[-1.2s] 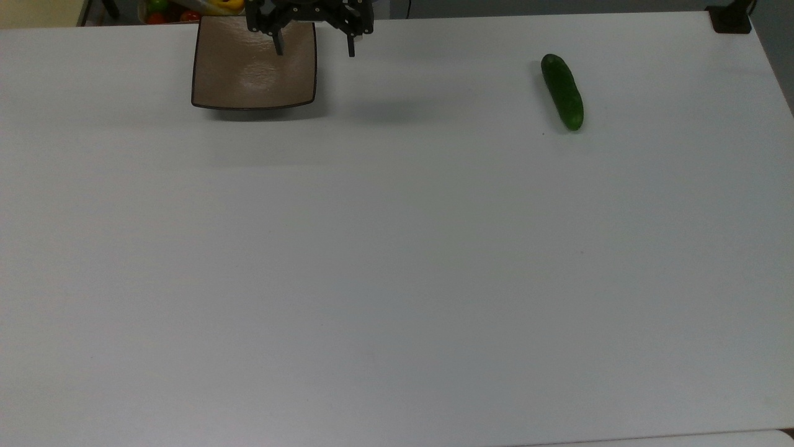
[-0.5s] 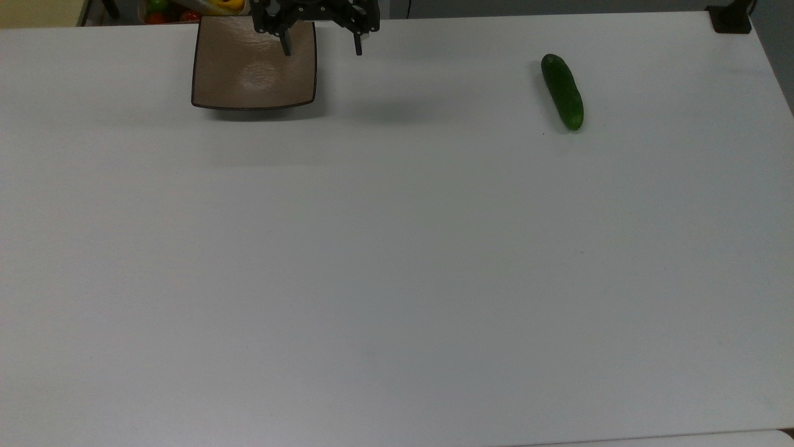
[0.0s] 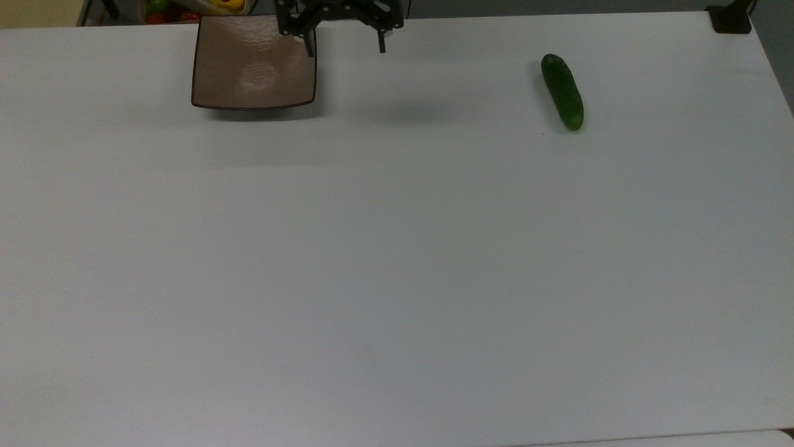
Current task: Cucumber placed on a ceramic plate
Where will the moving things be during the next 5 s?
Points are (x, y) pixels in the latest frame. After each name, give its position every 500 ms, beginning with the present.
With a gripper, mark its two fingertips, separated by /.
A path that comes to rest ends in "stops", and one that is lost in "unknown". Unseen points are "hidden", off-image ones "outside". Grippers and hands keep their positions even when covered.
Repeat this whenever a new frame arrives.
green cucumber: (562, 91) (562, 91) (562, 91) (562, 91) (562, 91) (562, 91) (562, 91) (562, 92) (557, 96) (541, 104) (470, 130)
gripper: (317, 51)/(381, 47) (368, 50)/(432, 41) (406, 64)/(467, 55) (437, 67)/(496, 58) (493, 81)/(548, 71) (541, 64)/(591, 51) (542, 96)/(585, 87) (550, 101)/(577, 96) (553, 103)/(573, 99) (530, 113)/(551, 110) (459, 141)/(482, 139)

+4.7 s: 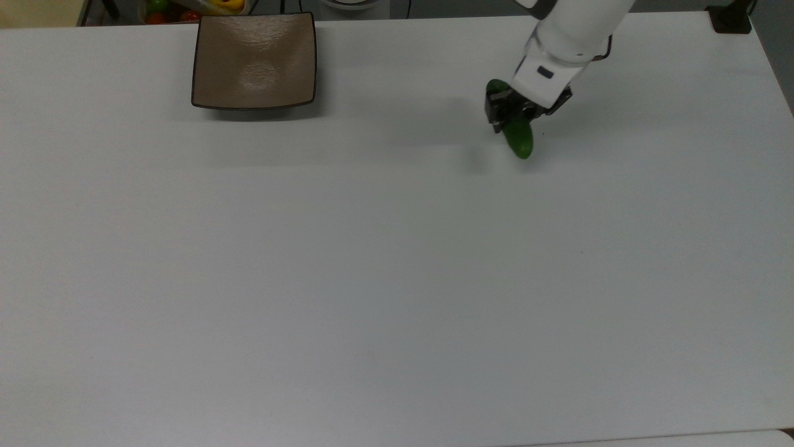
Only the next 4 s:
green cucumber: (511, 118) (431, 141) (361, 111) (327, 84) (297, 73) (262, 71) (272, 64) (269, 65) (263, 66)
gripper: (499, 128)/(521, 125) (413, 148)/(437, 147) (340, 125)/(367, 125) (310, 83)/(335, 83) (281, 77)/(306, 76) (266, 74)/(316, 72) (266, 78)/(320, 77) (256, 71)/(318, 74) (330, 50)/(394, 49)

